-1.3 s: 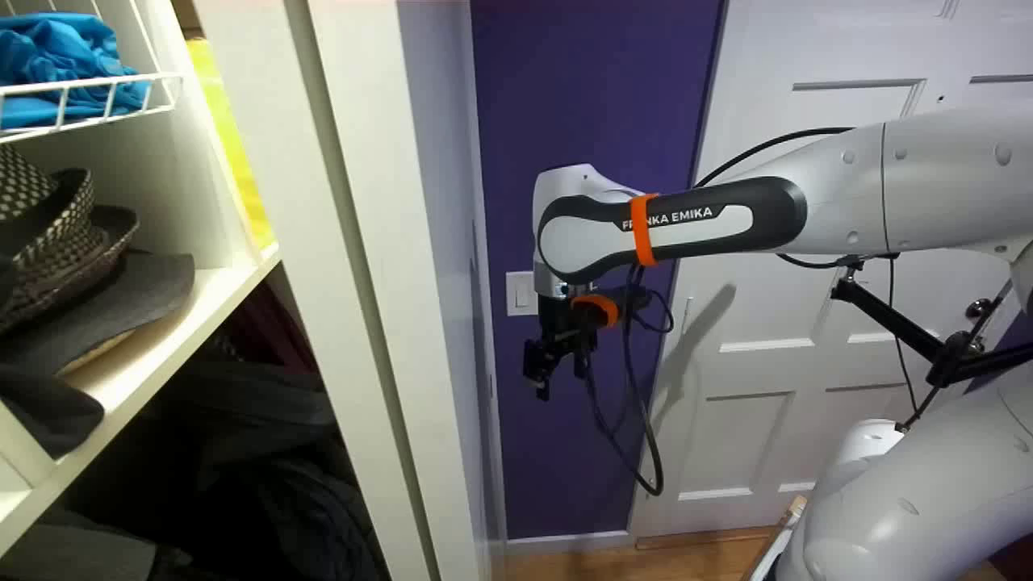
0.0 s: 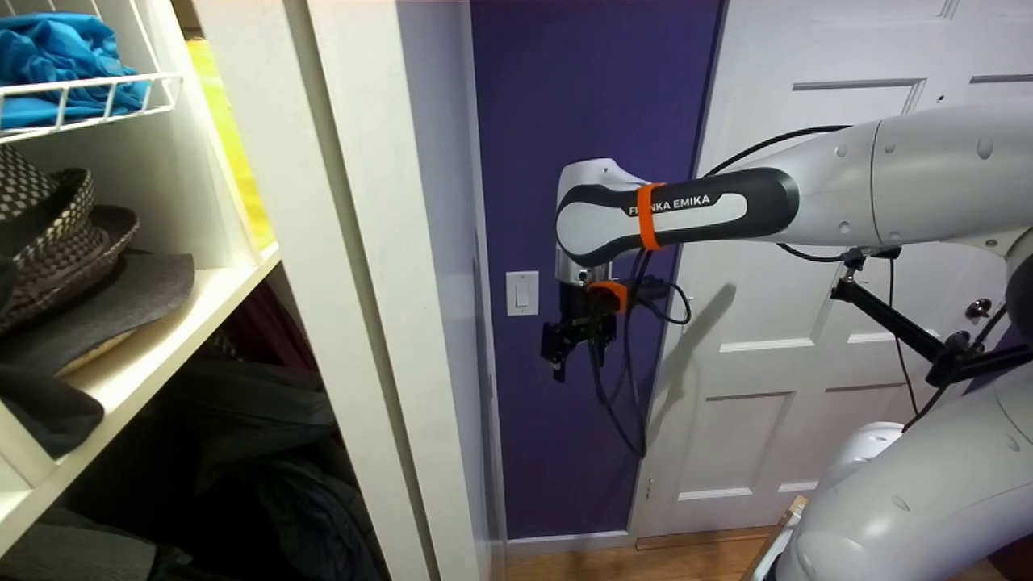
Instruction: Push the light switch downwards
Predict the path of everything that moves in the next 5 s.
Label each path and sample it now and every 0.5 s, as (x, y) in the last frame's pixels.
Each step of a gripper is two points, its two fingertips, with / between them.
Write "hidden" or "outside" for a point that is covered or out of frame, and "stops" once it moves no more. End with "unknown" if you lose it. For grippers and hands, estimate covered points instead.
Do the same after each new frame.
gripper: (598, 365)/(562, 379) (603, 361)/(567, 374) (604, 344)/(569, 360) (594, 306)/(562, 326) (583, 302)/(549, 316) (586, 303)/(550, 316) (576, 297)/(540, 305) (572, 297)/(536, 304) (571, 298)/(535, 305) (561, 296)/(527, 303) (543, 297)/(528, 300)

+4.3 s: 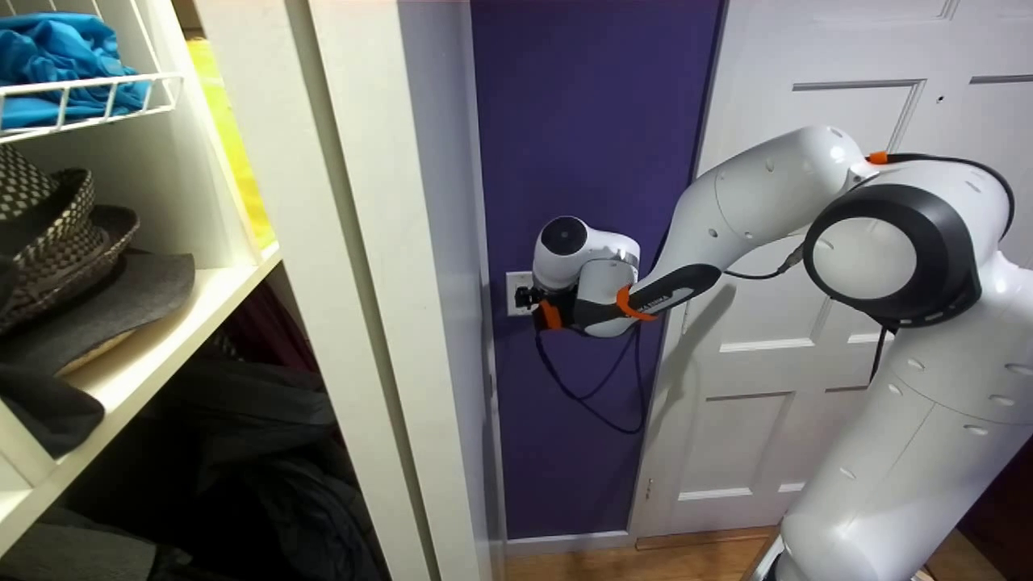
gripper: (566, 297)/(530, 304) (552, 296)/(528, 302) (533, 301)/(527, 302) (526, 302)/(526, 302) (525, 305)/(524, 305) (523, 307)/(523, 307) (518, 303)/(518, 303) (532, 302)/(532, 303) (550, 287)/(544, 290) (573, 275)/(547, 287) (592, 267)/(553, 283)

